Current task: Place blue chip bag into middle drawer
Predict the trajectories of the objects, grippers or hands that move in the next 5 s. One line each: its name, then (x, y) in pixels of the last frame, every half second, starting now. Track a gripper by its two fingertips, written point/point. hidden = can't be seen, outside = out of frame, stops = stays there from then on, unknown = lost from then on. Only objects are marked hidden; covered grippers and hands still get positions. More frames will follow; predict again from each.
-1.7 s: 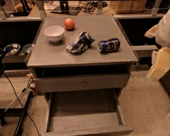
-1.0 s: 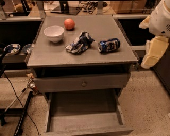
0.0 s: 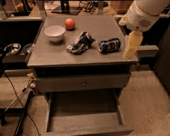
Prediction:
robot gripper with yellow fingers: (127, 58)/(120, 24) (118, 53)/(111, 22) (109, 49)/(103, 20) (102, 45)/(97, 18) (99, 42)/(96, 18) (96, 41)/(94, 18) (93, 43)/(92, 21) (90, 44)/(89, 22) (89, 45)/(88, 24) (87, 47)/(86, 26) (86, 48)/(86, 27)

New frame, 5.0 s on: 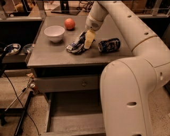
blue chip bag: (80, 43) (80, 43) (80, 43) (78, 43) (78, 42) (78, 42) (80, 39) (82, 37) (81, 39) (81, 41) (81, 44)
robot gripper with yellow fingers: (86, 48)/(86, 27) (86, 49)/(86, 28) (85, 47)/(85, 31) (84, 44)/(84, 33) (84, 42)/(83, 36) (84, 41)/(84, 37) (87, 38)/(86, 34) (90, 36)/(89, 32) (90, 38)/(89, 34) (90, 39)/(88, 35) (90, 43)/(89, 39)

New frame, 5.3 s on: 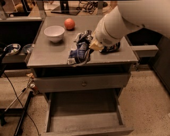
blue chip bag: (80, 49) (82, 53) (83, 58) (84, 69) (85, 76) (85, 81) (85, 85) (85, 89) (86, 95) (87, 99) (87, 102)
robot gripper with yellow fingers: (90, 48)/(90, 43) (91, 52)/(91, 48) (92, 57)/(92, 53) (94, 69)/(93, 65) (94, 76)/(94, 72) (94, 81)/(93, 77) (93, 85)/(93, 81) (93, 89)/(93, 85) (94, 94)/(94, 91) (95, 99)/(94, 96) (94, 102)/(94, 99)

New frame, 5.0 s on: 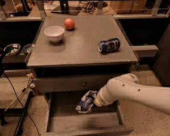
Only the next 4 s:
blue chip bag: (87, 102) (86, 105) (86, 107) (85, 110) (85, 112) (82, 114) (80, 115) (79, 117) (79, 117)
robot gripper with yellow fingers: (94, 102)/(94, 99) (93, 105)/(92, 102) (92, 107)/(91, 104) (91, 109)/(90, 106) (90, 111)/(90, 108) (88, 113)/(87, 110) (86, 114)/(85, 111) (85, 116)/(84, 113) (85, 116)/(84, 113)

